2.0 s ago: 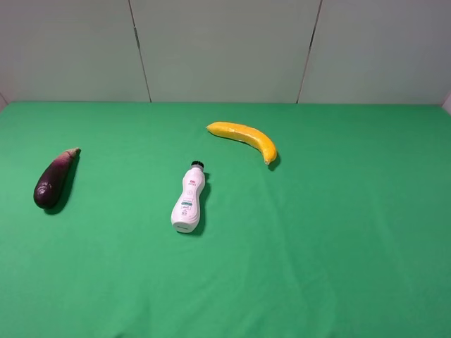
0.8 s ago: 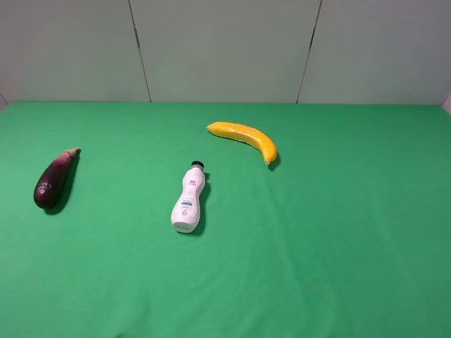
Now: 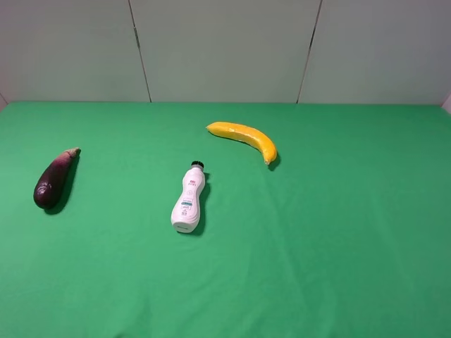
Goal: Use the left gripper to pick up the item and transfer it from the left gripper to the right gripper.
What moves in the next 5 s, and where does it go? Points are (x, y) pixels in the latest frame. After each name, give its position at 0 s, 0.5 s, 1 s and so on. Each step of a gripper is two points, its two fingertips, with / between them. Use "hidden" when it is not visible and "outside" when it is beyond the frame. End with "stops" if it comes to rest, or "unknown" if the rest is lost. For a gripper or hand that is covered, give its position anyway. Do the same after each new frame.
left gripper: outside outside outside (25, 161)/(0, 168) (49, 174)/(0, 181) (68, 188)/(3, 195) (70, 192)/(10, 197) (71, 196)/(17, 199) (72, 199)/(24, 201) (69, 200)/(32, 199) (65, 197)/(35, 194)

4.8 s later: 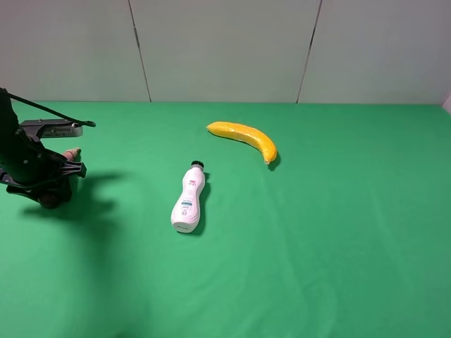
purple eggplant: (57, 179) (50, 168) (43, 157) (76, 151) (123, 130) (156, 127) (172, 138) (179, 144) (193, 134) (210, 125) (215, 123)
left gripper: (67, 201)/(37, 198) (60, 190)/(30, 187) (53, 179)/(22, 176) (81, 177)/(54, 168) (120, 159)/(99, 145) (143, 158)/(127, 141) (148, 167)/(139, 145) (146, 172)/(144, 148) (163, 162)/(159, 139) (182, 155)/(176, 133) (187, 155)/(181, 131)

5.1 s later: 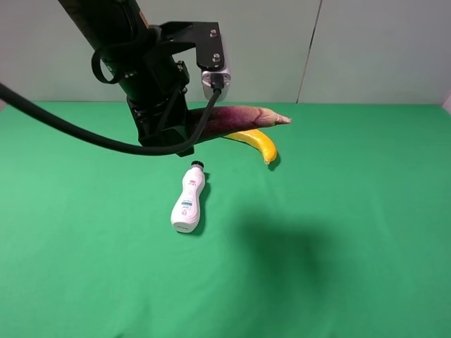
purple eggplant: (216, 123) (216, 122) (217, 121) (217, 120) (218, 118) (218, 117) (218, 117) (218, 117) (219, 115) stops
left gripper: (187, 155)/(181, 131) (187, 154)/(182, 130) (188, 153)/(182, 129) (188, 153)/(183, 129) (189, 151)/(184, 127) (190, 150)/(185, 126) (190, 150)/(185, 126) (190, 150)/(185, 126) (192, 148)/(186, 125) stops
right gripper: outside outside outside (400, 108)/(450, 137) (343, 101)/(384, 132) (309, 90)/(336, 124) (299, 79)/(318, 115) (288, 74)/(301, 112) (269, 78)/(281, 114) (248, 84)/(260, 118) (248, 94)/(257, 121)

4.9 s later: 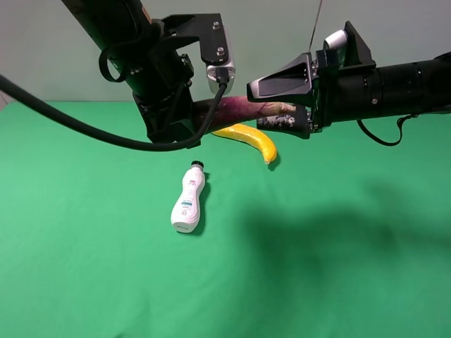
purple eggplant: (221, 113) (221, 113) (221, 113) (222, 114) (222, 116) (222, 119) (223, 122) (223, 123) (224, 127) (226, 132) (226, 134)
left gripper: (194, 146)/(187, 123) (194, 146)/(187, 123) (194, 146)/(187, 123) (207, 159)/(200, 113) (208, 155)/(197, 97) (162, 95)/(138, 41) (62, 11)/(32, 0) outside outside outside outside
right gripper: (248, 92)/(257, 122) (251, 101)/(255, 115) (251, 101)/(255, 115) (250, 102)/(254, 116) (250, 105)/(254, 118) (250, 106)/(254, 119) (251, 109)/(254, 122) (251, 111)/(255, 123) (252, 115)/(256, 127) (252, 119)/(257, 131) (253, 122)/(258, 133)

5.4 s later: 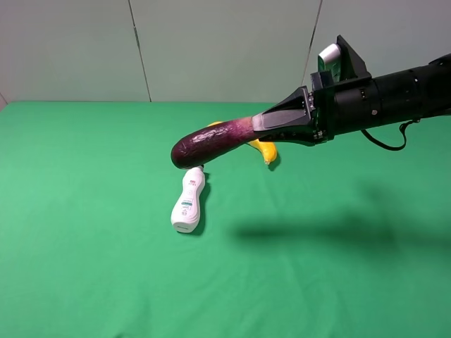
purple eggplant: (227, 137) (229, 143) (235, 154) (266, 155) (304, 158) (341, 187) (347, 203) (338, 207) (333, 210) stops
right gripper: (253, 124)/(259, 135) (254, 130)/(260, 141) (259, 141)/(266, 151) (287, 140)/(298, 149) (322, 140)/(336, 147) (353, 166)/(371, 170) (357, 180)/(377, 184) (342, 180)/(361, 184) (331, 181)/(348, 184) (324, 183)/(341, 186) (319, 184)/(334, 187)

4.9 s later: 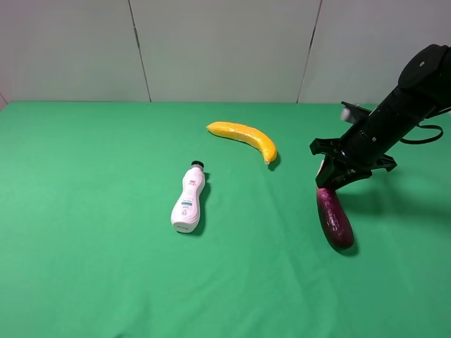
purple eggplant: (333, 211) (333, 211) (333, 210) (339, 210) (344, 210) stops
right gripper: (319, 184)/(334, 187) (312, 183)/(339, 187) (303, 181)/(345, 188) (316, 169)/(361, 174) (328, 156)/(376, 160) (357, 148)/(403, 150) (407, 144)/(444, 146) outside outside outside outside

